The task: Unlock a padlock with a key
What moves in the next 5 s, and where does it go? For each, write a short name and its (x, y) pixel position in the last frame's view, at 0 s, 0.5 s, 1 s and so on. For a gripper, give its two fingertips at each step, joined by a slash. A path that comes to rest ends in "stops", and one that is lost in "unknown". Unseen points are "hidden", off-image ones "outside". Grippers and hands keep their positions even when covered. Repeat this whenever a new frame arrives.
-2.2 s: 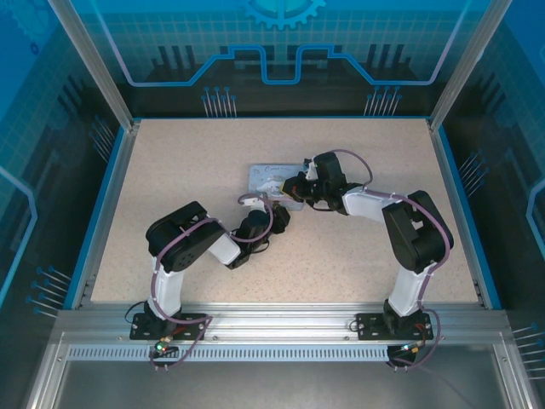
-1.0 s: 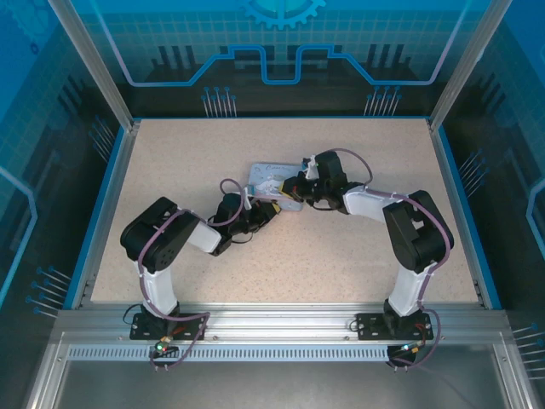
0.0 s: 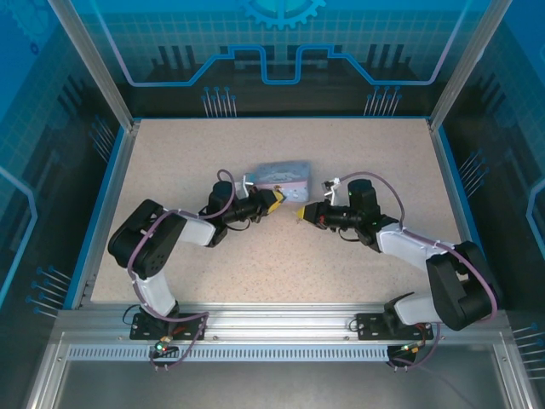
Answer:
small blue padlock: (282, 196) (283, 195) (283, 193) (284, 193) (284, 193) (284, 192) (284, 192) (282, 190) (278, 186) stops
small metal keys: (285, 202) (287, 201) (288, 199) (289, 199) (289, 198) (289, 198) (289, 197) (288, 194) (285, 190) (285, 187) (284, 186)
robot's left gripper: (281, 195)/(281, 194) (282, 190)/(282, 189) (282, 189)/(283, 188) (282, 189)/(283, 188) (283, 188)/(283, 187) (282, 188)/(283, 187) (283, 188)/(283, 187) (282, 187)/(282, 186) (279, 183)/(279, 182) stops
robot's right gripper: (300, 210)/(300, 210) (296, 213)/(296, 213) (299, 205)/(299, 205) (295, 198)/(295, 198) (293, 195)/(294, 195) (294, 195)/(294, 195) (294, 193)/(294, 193) (292, 191)/(292, 192) (289, 186)/(289, 187) stops

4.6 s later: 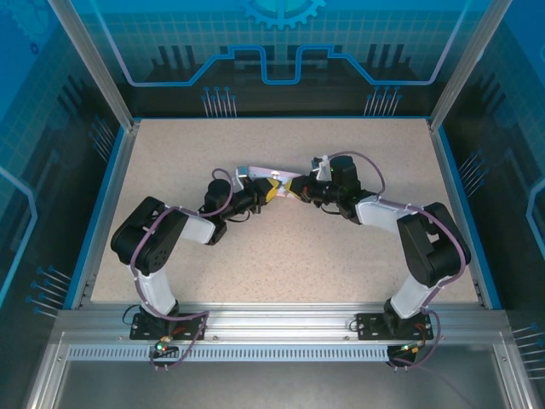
light blue tin box: (275, 182) (274, 181) (273, 179) (272, 177) (271, 175) (268, 173) (268, 173) (267, 174) (266, 174) (270, 176) (276, 181)
small metal keys: (284, 187) (284, 185) (283, 184) (282, 183) (281, 182) (279, 180) (279, 180) (278, 179) (275, 179) (279, 187) (284, 193)
robot's right gripper: (288, 183)/(288, 183) (288, 183)/(288, 183) (287, 183)/(287, 183) (283, 178)/(283, 178) (282, 179)/(283, 179) (280, 177)/(280, 177) (281, 178)/(282, 178) (279, 177)/(279, 177) (274, 172)/(275, 173) (270, 170)/(278, 180) (276, 184)/(292, 193)

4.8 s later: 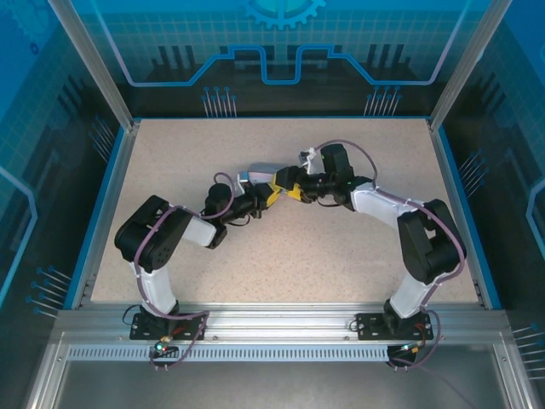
small blue padlock: (279, 189) (280, 189) (281, 189) (282, 189) (281, 189) (281, 189) (281, 189) (280, 188) (280, 192) (276, 209) (273, 209)
small metal keys: (284, 193) (285, 193) (286, 193) (287, 193) hidden hidden hidden hidden (286, 198) (281, 216) (274, 220)
robot's left gripper: (278, 186)/(278, 185) (279, 186)/(280, 186) (280, 186)/(280, 185) (280, 187)/(280, 186) (280, 187)/(280, 186) (280, 187)/(280, 186) (280, 187)/(280, 186) (279, 187)/(279, 186) (278, 190)/(278, 189) (275, 208)/(275, 207) (265, 222)/(271, 208)
robot's right gripper: (273, 178)/(286, 188) (284, 189)/(298, 194) (294, 189)/(295, 189) (289, 194)/(303, 188) (288, 195)/(298, 185) (283, 192)/(293, 182) (285, 192)/(291, 185) (285, 192)/(289, 188) (289, 193)/(303, 189) (282, 201)/(294, 204) (280, 194)/(292, 198)

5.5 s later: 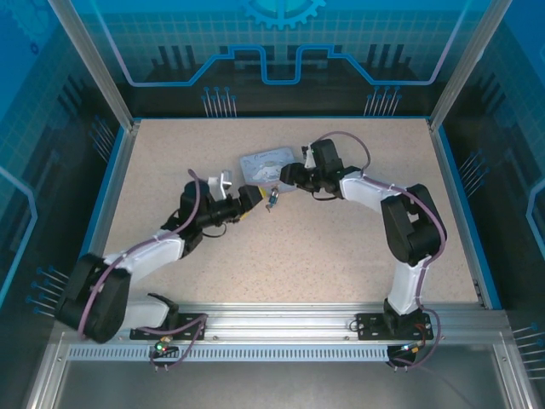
robot's left gripper: (252, 200)/(265, 191) (235, 180)/(259, 176) (230, 158)/(257, 153) (218, 148)/(248, 143) (216, 162)/(242, 152) (218, 168)/(243, 158) stops
robot's right gripper: (283, 173)/(295, 178) (293, 189)/(306, 195) (292, 195)/(308, 201) (294, 198)/(310, 204) (291, 202)/(304, 207) (281, 203)/(288, 206) (275, 196)/(281, 198) (272, 196)/(278, 198) (270, 194)/(276, 196) (273, 195)/(274, 196) (277, 200)/(277, 200)

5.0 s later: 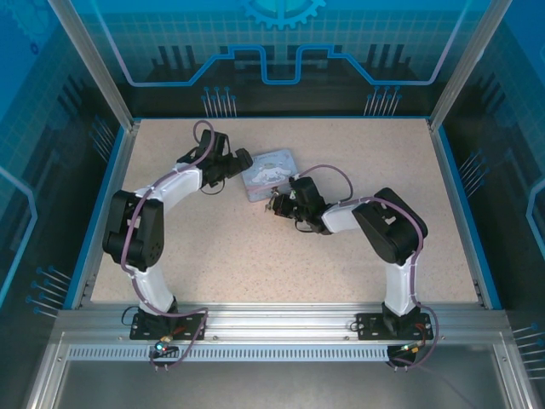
small blue padlock: (273, 199) (278, 199) (282, 200) (284, 199) (289, 195) (290, 193) (293, 188) (309, 188) (328, 189) (346, 190) (351, 200)
small metal keys: (267, 208) (270, 207) (272, 207) (274, 207) (281, 202) (281, 201) (286, 198) (302, 197) (321, 197) (339, 197) (343, 207)
robot's left gripper: (220, 171)/(245, 160) (217, 170)/(245, 165) (224, 172)/(253, 173) (229, 171)/(257, 175) (231, 170)/(259, 174) (231, 169)/(259, 173) (234, 170)/(262, 174) (234, 170)/(261, 174) (230, 172)/(258, 174) (225, 174)/(254, 173) (227, 163)/(255, 159)
robot's right gripper: (277, 200)/(277, 200) (282, 201)/(283, 201) (284, 201)/(284, 201) (287, 198)/(287, 199) (292, 194)/(292, 195) (292, 191)/(292, 192) (298, 187)/(298, 188) (305, 193)/(305, 193) (315, 185)/(315, 186) (348, 188)/(349, 188) (355, 202)/(355, 202)

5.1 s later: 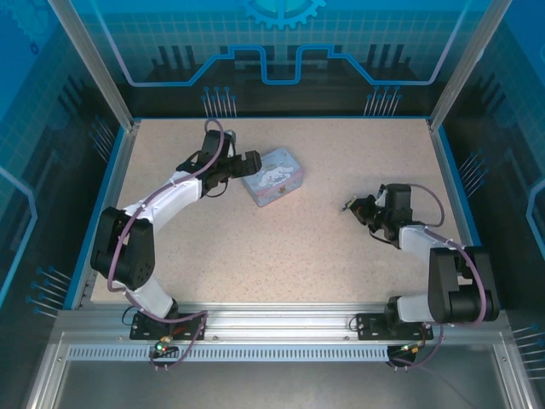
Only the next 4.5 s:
small blue padlock: (351, 202) (359, 216) (359, 216) (359, 216) (359, 216) hidden hidden hidden hidden (359, 216)
robot's left gripper: (226, 162)/(254, 158) (224, 162)/(252, 158) (224, 162)/(252, 158) (213, 163)/(242, 160) (155, 168)/(188, 166) (164, 194)/(194, 191) (176, 191)/(205, 191) stops
robot's right gripper: (354, 204)/(354, 204) (356, 208)/(360, 215) (363, 200)/(376, 220) (372, 189)/(392, 209) (387, 176)/(413, 194) (376, 180)/(407, 189) (371, 180)/(402, 186) (360, 195)/(391, 195) (364, 186)/(394, 187) (360, 187)/(390, 187)

